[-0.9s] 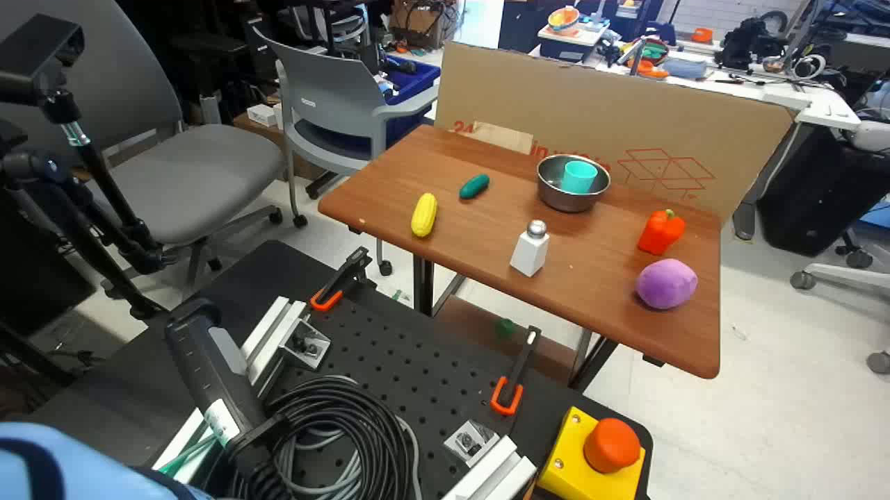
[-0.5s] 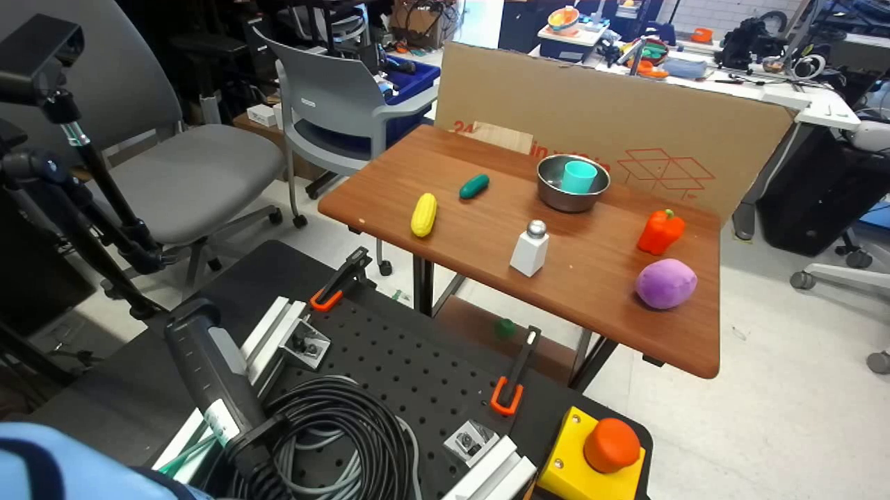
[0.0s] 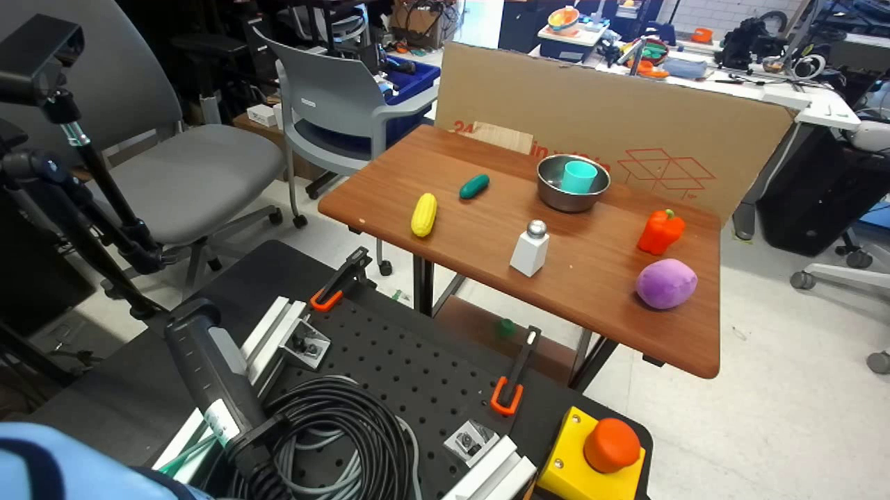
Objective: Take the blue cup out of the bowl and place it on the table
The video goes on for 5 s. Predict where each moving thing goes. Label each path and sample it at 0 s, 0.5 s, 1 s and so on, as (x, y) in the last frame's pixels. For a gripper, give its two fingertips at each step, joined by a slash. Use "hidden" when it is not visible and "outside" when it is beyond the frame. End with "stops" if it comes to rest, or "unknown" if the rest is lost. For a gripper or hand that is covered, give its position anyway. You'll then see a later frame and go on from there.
blue cup: (578, 179) (578, 179) (578, 179) (578, 179) (578, 179) (578, 179) (578, 179) (578, 179) (576, 178) (563, 134) (550, 90)
gripper: (535, 9)/outside (535, 12)/outside (585, 93)/(497, 71) (613, 139)/(541, 118) (614, 148)/(556, 126) (602, 167)/(552, 144) (589, 172)/(543, 148) (576, 174)/(534, 150) (575, 177)/(557, 167) (572, 164)/(570, 163) (557, 95)/(556, 95)

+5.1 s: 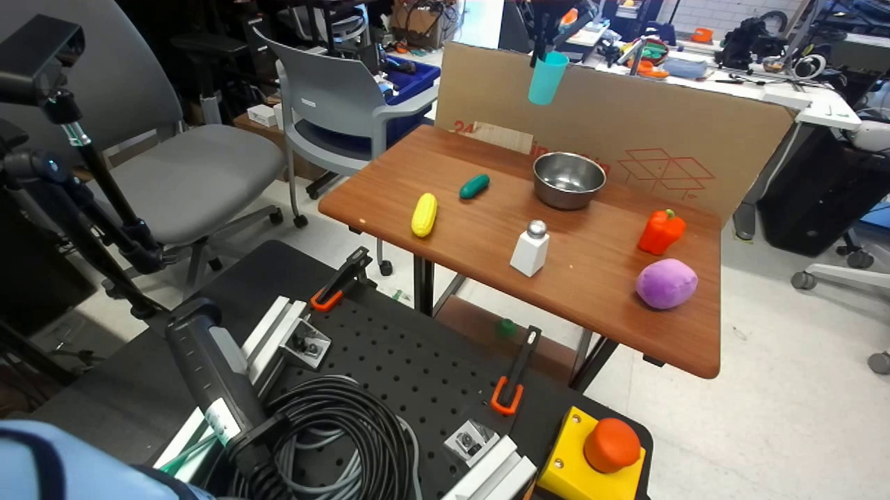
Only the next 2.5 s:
blue cup: (547, 78) (463, 65) (417, 118) (406, 144) (402, 151) (400, 153)
gripper: (539, 68)/(537, 68) (453, 54)/(451, 54) (409, 108)/(408, 108) (394, 133)/(393, 132) (397, 142)/(385, 139) (408, 67)/(366, 59)

